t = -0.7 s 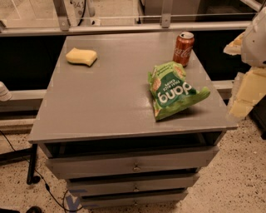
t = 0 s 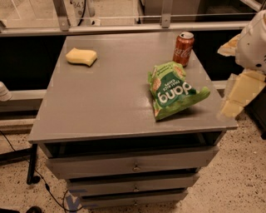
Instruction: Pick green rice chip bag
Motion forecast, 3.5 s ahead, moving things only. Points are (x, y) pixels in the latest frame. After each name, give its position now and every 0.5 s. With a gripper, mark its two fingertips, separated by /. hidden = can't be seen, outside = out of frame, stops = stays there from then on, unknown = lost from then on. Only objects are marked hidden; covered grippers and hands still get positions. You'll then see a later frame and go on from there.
robot gripper: (221, 118)/(218, 52) (192, 116)/(197, 57) (175, 112)/(183, 59) (167, 111)/(175, 66) (164, 106)/(171, 72) (165, 96)/(170, 78) (166, 88)/(169, 79) (170, 82)/(172, 74)

